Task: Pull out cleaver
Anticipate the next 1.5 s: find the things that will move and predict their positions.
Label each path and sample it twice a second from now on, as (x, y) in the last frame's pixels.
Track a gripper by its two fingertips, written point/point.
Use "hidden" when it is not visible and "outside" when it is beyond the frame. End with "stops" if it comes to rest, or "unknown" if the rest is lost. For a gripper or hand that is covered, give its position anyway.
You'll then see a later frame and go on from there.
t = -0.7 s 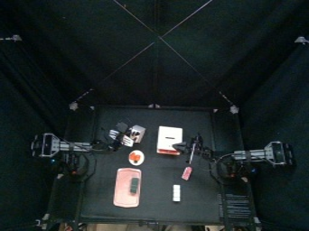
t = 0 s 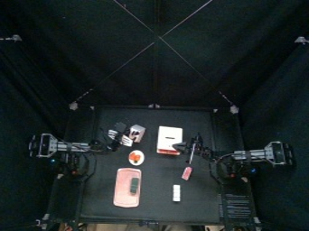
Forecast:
black-handled cleaver: (133, 131) (131, 132) (129, 133) (127, 136)
robot's left gripper: (128, 131)/(134, 133) (127, 133)/(132, 136) (125, 134)/(130, 137) (123, 137)/(129, 140)

